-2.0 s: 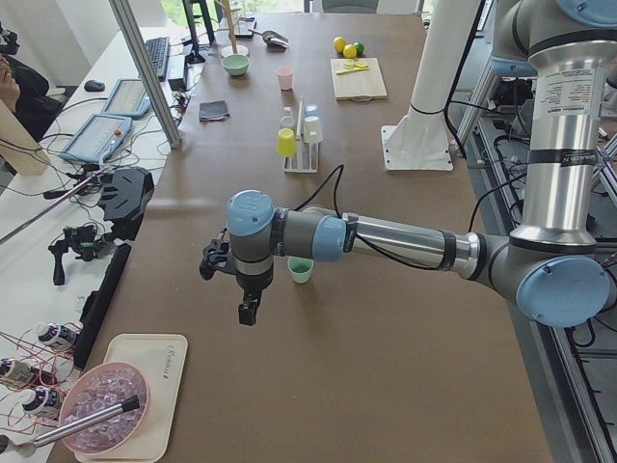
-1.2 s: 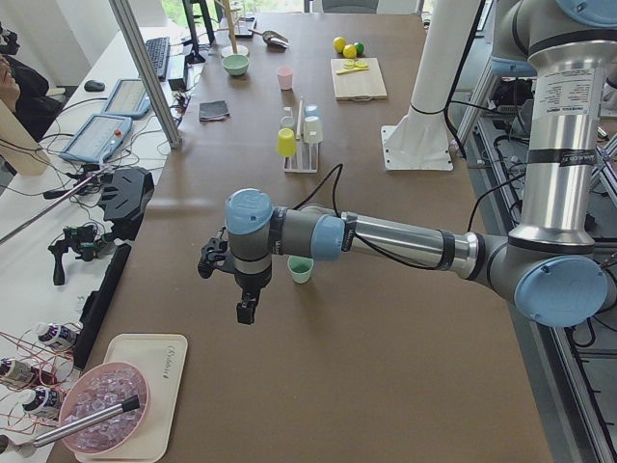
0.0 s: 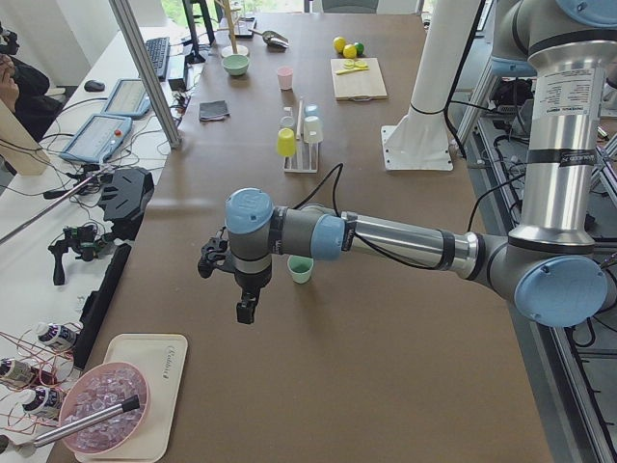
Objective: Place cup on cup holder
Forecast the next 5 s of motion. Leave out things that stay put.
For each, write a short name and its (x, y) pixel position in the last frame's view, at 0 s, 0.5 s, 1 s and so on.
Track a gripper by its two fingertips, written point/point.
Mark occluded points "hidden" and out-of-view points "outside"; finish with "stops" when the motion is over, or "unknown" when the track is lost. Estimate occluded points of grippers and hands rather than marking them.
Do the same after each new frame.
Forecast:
robot's left gripper: (249, 320)/(261, 288) (249, 317)/(260, 285) (250, 317)/(262, 285) (250, 305)/(262, 275) (238, 272)/(254, 247) (238, 256)/(253, 233) (253, 255)/(266, 232) (268, 259)/(282, 238) (276, 268)/(292, 248) (279, 272)/(295, 252) (282, 275)/(298, 255)
robot's right gripper: (312, 2)/outside (311, 2)/outside (310, 3)/outside (308, 6)/outside (302, 19)/(298, 8) (300, 38)/(291, 28) (289, 55)/(278, 46) (288, 68)/(275, 61) (289, 74)/(272, 72) (291, 78)/(273, 78) (290, 78)/(273, 78)

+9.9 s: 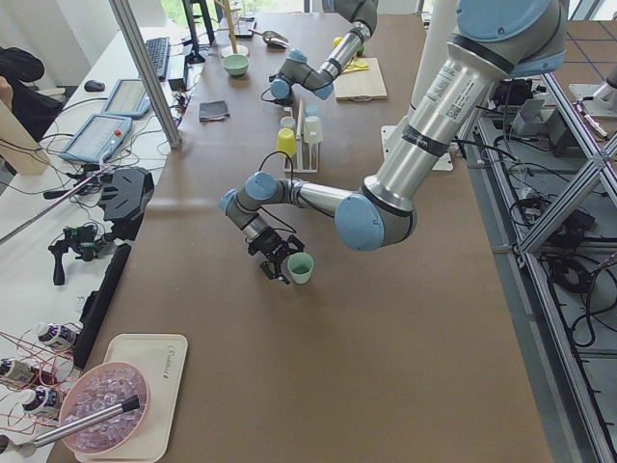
green cup: (301, 267) (300, 268) (296, 267) (292, 265) (287, 261) (284, 246) (280, 230) (274, 217) (265, 208) (269, 200) (274, 191)
pink cup: hidden hidden hidden hidden hidden hidden hidden (278, 51) (272, 39) (268, 41) (265, 47)
robot's left gripper: (290, 284)/(307, 265) (290, 284)/(307, 265) (292, 284)/(307, 267) (292, 282)/(305, 268) (282, 275)/(295, 260) (274, 255)/(288, 242) (270, 235)/(285, 223) (257, 218)/(274, 208) (246, 211)/(261, 201) (256, 211)/(271, 199) (265, 188)/(282, 178)
robot's right gripper: (295, 77)/(278, 76) (296, 75)/(279, 75) (297, 74)/(280, 74) (297, 73)/(280, 73) (297, 72)/(280, 71) (293, 69)/(280, 68) (288, 60)/(275, 58) (288, 47)/(275, 44) (282, 37)/(269, 34) (278, 43)/(264, 41) (274, 56)/(259, 55)

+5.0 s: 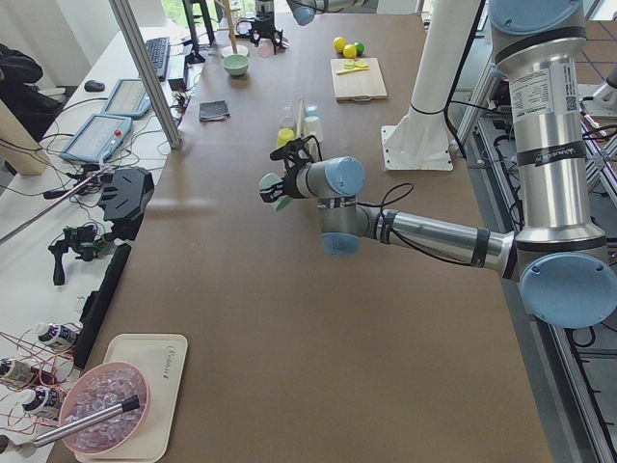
green cup: (275, 191) (282, 148) (300, 124) (324, 111) (328, 108) (325, 109) (321, 110) (318, 111) (315, 113) stops
pink cup: (265, 47) (262, 54) (260, 55) (258, 53) (257, 50) (257, 45) (259, 45) (267, 55) (274, 66) (281, 73) (285, 79)
robot's left gripper: (265, 186)/(283, 176) (273, 147)/(291, 141) (291, 125)/(308, 119) (320, 113)/(334, 106) (323, 117)/(336, 110) (320, 115)/(332, 108) (312, 112)/(324, 106) (309, 116)/(321, 109) (307, 116)/(319, 109) (306, 120)/(318, 114) (306, 121)/(318, 115)
robot's right gripper: (274, 57)/(259, 56) (270, 62)/(255, 60) (268, 66)/(253, 63) (266, 65)/(251, 60) (262, 60)/(247, 55) (261, 54)/(246, 48) (267, 60)/(252, 54) (285, 78)/(269, 73) (286, 79)/(268, 77) (291, 83)/(273, 80) (292, 88)/(274, 85)

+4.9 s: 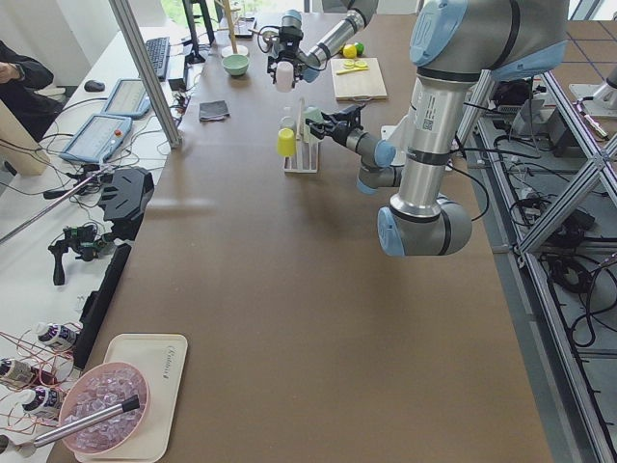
green cup: (313, 117) (313, 118) (312, 120) (312, 127) (312, 135) (311, 142) stops
pink cup: (284, 77) (285, 84) (284, 88) (284, 92) (285, 96) (286, 99) (285, 98) (284, 97) hidden hidden hidden
robot's left gripper: (306, 121)/(318, 115) (305, 122)/(317, 116) (305, 124)/(317, 119) (305, 127)/(321, 118) (305, 126)/(321, 117) (297, 109)/(314, 100) (290, 103)/(306, 96) (264, 115)/(279, 112) (234, 113)/(250, 111) (194, 158)/(214, 151) (188, 186)/(207, 176)
robot's right gripper: (292, 86)/(274, 83) (292, 95)/(275, 91) (291, 98)/(273, 94) (290, 103)/(273, 99) (292, 106)/(275, 102) stops

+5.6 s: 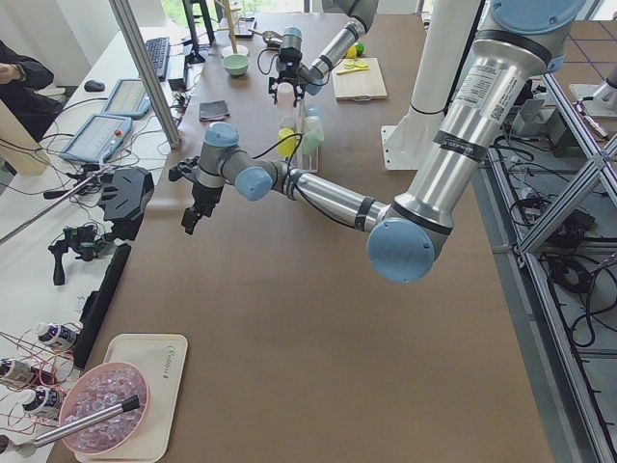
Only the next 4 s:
pink cup: (285, 96) (285, 112) stops
robot's left gripper: (189, 232)/(206, 217) (193, 245)/(209, 228) (198, 263)/(211, 242) (216, 301)/(226, 273) (241, 325)/(248, 291) (260, 332)/(266, 297) (270, 345)/(274, 310) (250, 330)/(260, 296) (245, 320)/(257, 288)
robot's right gripper: (293, 106)/(275, 104) (296, 105)/(273, 102) (296, 105)/(273, 102) (288, 101)/(266, 98) (274, 96)/(253, 95) (265, 90)/(248, 89) (261, 86)/(250, 81) (273, 69)/(261, 61) (297, 46)/(286, 38)

